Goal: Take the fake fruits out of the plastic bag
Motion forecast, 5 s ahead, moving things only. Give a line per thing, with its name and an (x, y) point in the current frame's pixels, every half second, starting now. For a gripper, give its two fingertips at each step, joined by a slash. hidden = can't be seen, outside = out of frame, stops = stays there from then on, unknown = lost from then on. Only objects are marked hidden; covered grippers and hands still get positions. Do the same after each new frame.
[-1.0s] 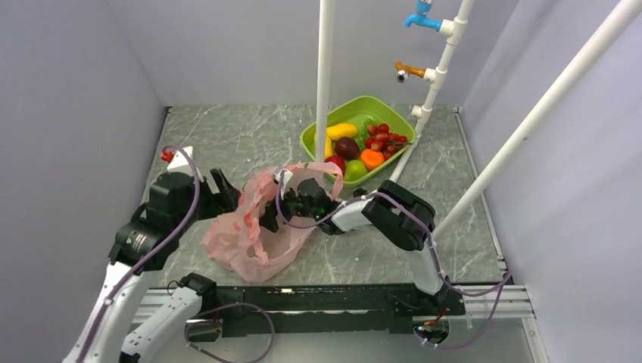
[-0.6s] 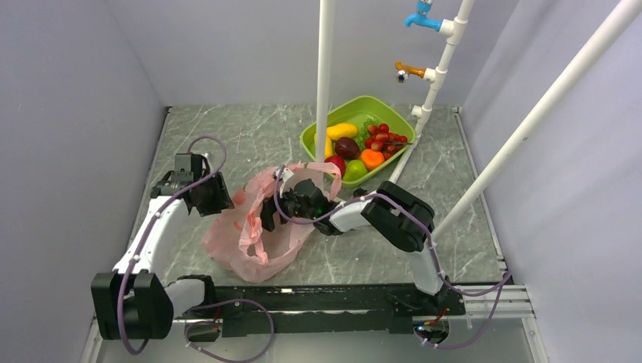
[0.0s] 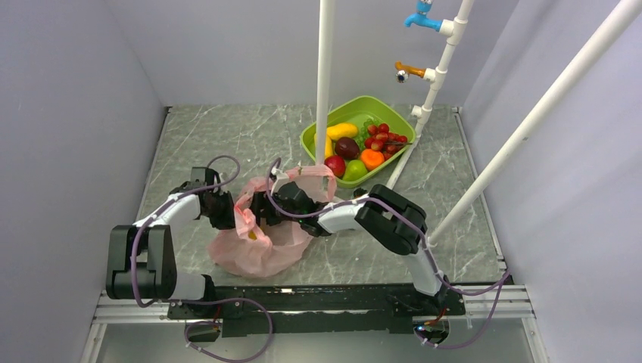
pink plastic bag: (271, 223) (269, 221) (269, 221) (270, 225) (267, 236) (263, 239) (258, 239) (258, 237) (256, 219) (253, 199) (234, 179)
yellow fake banana: (253, 237) hidden (260, 244) (258, 242) (253, 245) (250, 247) (252, 251) (260, 249) (282, 228) (306, 204) (351, 200)
robot's left gripper: (239, 227)/(242, 225) (242, 225)/(245, 224) (222, 202)/(244, 197) (244, 223)/(259, 219) (239, 251)/(239, 251) (238, 256)/(238, 256) (239, 256)/(239, 256) (239, 256)/(239, 256) (238, 251)/(238, 251) (232, 212)/(232, 212) (191, 173)/(191, 173)
robot's right gripper: (241, 220)/(259, 215) (244, 218)/(256, 214) (253, 210)/(256, 209) (252, 216)/(270, 209) (252, 235)/(275, 225) (247, 235)/(267, 226) (236, 250)/(256, 237) (248, 245)/(259, 238) (255, 227)/(266, 220) (275, 207)/(286, 199) (350, 194)/(364, 191)

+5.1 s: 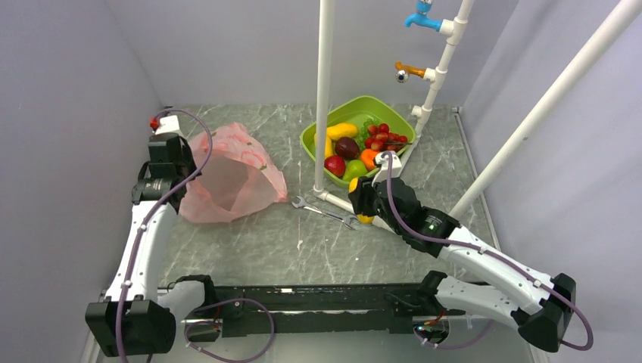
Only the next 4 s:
pink plastic bag: (230, 175) (238, 151) (231, 141) (225, 137) stops
yellow fake banana: (359, 201) (361, 198) (365, 188) (374, 153) (363, 132) (360, 137) stops
robot's left gripper: (188, 166)/(188, 166) (184, 150)/(208, 153) (156, 152)/(192, 152) (175, 148)/(210, 152) (183, 145)/(216, 151) (184, 143)/(217, 150) (196, 149)/(229, 157) (171, 180)/(208, 183) (143, 203)/(181, 211)
robot's right gripper: (352, 194)/(365, 191) (354, 191)/(367, 189) (357, 188)/(371, 186) (368, 149)/(381, 151) (357, 124)/(369, 126) (353, 130)/(377, 132) (350, 148)/(381, 147) (393, 179)/(423, 172) (434, 188)/(465, 181)

